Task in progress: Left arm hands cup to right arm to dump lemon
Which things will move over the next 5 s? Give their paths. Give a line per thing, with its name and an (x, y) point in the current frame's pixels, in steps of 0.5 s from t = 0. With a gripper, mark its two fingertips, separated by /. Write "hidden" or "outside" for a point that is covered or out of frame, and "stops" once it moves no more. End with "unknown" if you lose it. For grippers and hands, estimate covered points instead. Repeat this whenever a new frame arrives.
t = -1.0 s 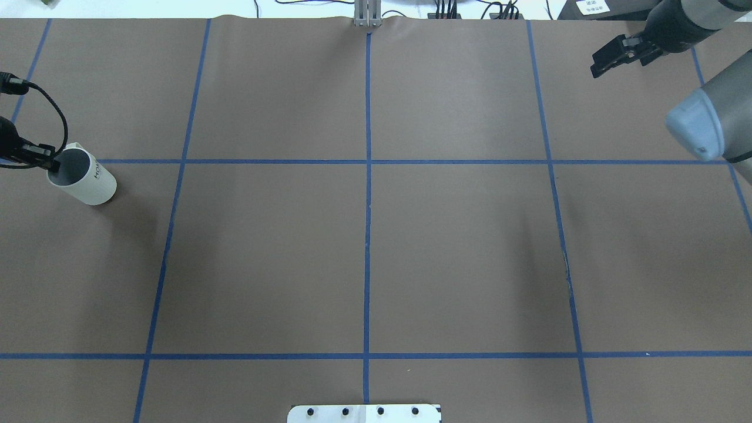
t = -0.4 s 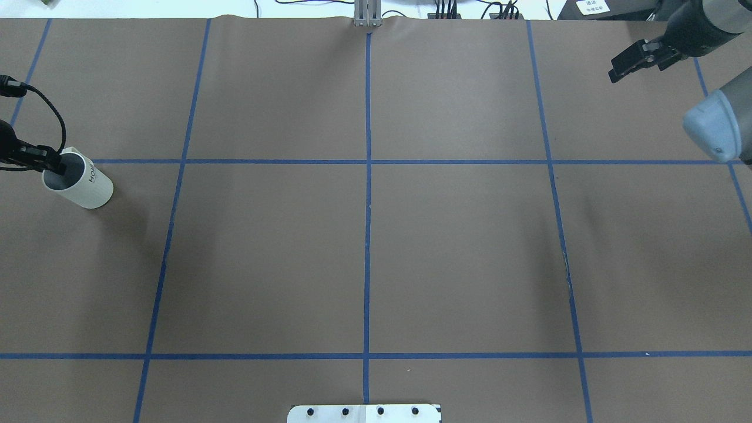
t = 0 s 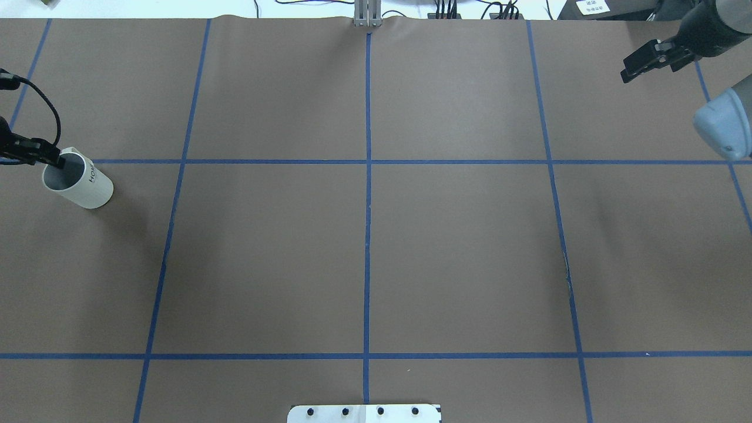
robot's left gripper: outside/(32, 145) outside outside outside outside outside outside outside stops
robot's right gripper: (651, 74)/(698, 64) (702, 76)/(751, 66) (726, 89)/outside outside outside stops

